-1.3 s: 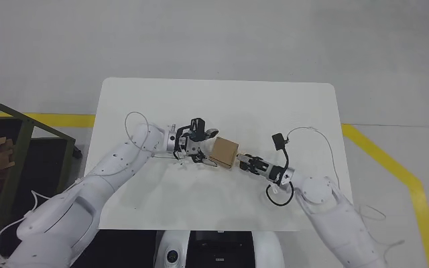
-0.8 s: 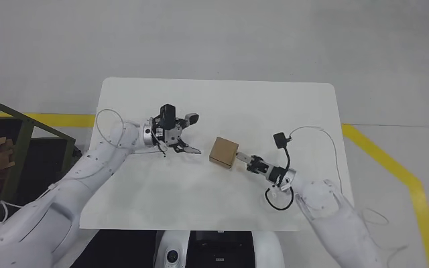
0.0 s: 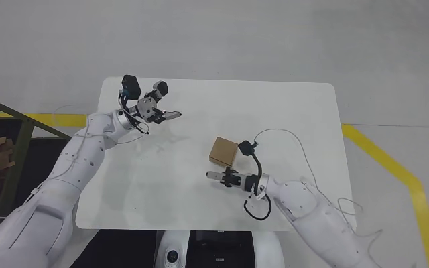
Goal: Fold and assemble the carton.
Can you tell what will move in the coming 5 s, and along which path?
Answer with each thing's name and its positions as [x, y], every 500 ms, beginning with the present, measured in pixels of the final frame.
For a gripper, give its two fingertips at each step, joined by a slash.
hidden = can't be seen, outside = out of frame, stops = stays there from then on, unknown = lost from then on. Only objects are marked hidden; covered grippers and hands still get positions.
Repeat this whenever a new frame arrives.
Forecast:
brown cardboard carton: [224, 153] [229, 145] [230, 145] [230, 145] [230, 145] [229, 144] [226, 141] [225, 132] [238, 115] [249, 107] [245, 111]
robot's right gripper: [208, 174]/[221, 174] [220, 156]/[236, 158] [225, 159]/[252, 153] [217, 160]/[249, 148] [214, 160]/[247, 146] [215, 157]/[245, 144] [217, 152]/[239, 142] [218, 145]/[239, 133] [238, 136]/[257, 117] [254, 136]/[267, 109] [249, 133]/[261, 113]

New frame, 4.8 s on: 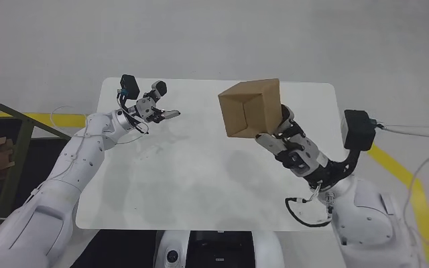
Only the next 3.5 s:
brown cardboard carton: [251, 109] [235, 115] [240, 132] [234, 143] stops
robot's right gripper: [258, 135]/[268, 111] [234, 132]/[251, 118] [233, 143]/[254, 135] [225, 152]/[247, 144] [220, 155]/[247, 146] [232, 143]/[266, 132] [289, 113]/[324, 112] [302, 109]/[343, 110]

